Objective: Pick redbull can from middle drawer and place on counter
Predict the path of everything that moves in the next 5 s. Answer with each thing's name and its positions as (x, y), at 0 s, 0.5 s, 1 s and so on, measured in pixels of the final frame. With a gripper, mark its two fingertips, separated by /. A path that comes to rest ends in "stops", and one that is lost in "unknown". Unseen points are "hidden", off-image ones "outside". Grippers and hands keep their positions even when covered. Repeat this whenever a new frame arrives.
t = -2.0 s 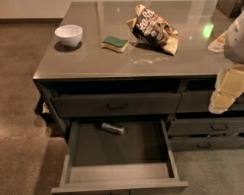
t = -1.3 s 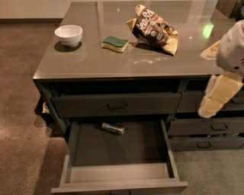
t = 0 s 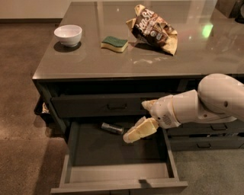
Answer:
robot gripper: (125, 139)/(143, 104) (123, 141)/(141, 108) (116, 147)/(133, 120) (113, 148)/(130, 126) (110, 149)/(127, 132) (111, 145)/(128, 128) (113, 141)/(129, 124) (111, 141)/(127, 122) (109, 142)/(126, 122) (107, 143)/(125, 122) (104, 142)/(124, 122)

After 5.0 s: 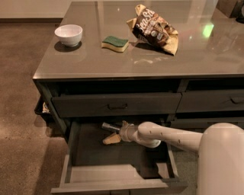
silver Red Bull can: (113, 128) (112, 128) (110, 128) (108, 128) (108, 128) (107, 130) (104, 137) (116, 138) (123, 128) (126, 112) (127, 92)
robot gripper: (104, 142)/(124, 122) (103, 143)/(123, 123) (105, 141)/(120, 126) (108, 137)/(117, 129) (109, 137)/(117, 129) (109, 140)/(116, 132) (107, 147)/(116, 138) (120, 150)/(128, 139) (129, 140)/(135, 128) (133, 124)/(138, 111) (134, 106)/(140, 91)

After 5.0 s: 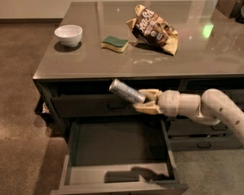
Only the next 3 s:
silver Red Bull can: (127, 92) (129, 79) (127, 64) (115, 57) (107, 54) (99, 53) (94, 54)
robot gripper: (134, 106)/(140, 91) (136, 94)/(142, 79) (133, 80)/(140, 65) (123, 72)/(130, 57) (114, 68)/(122, 54) (107, 67)/(114, 52) (103, 66)/(110, 52)

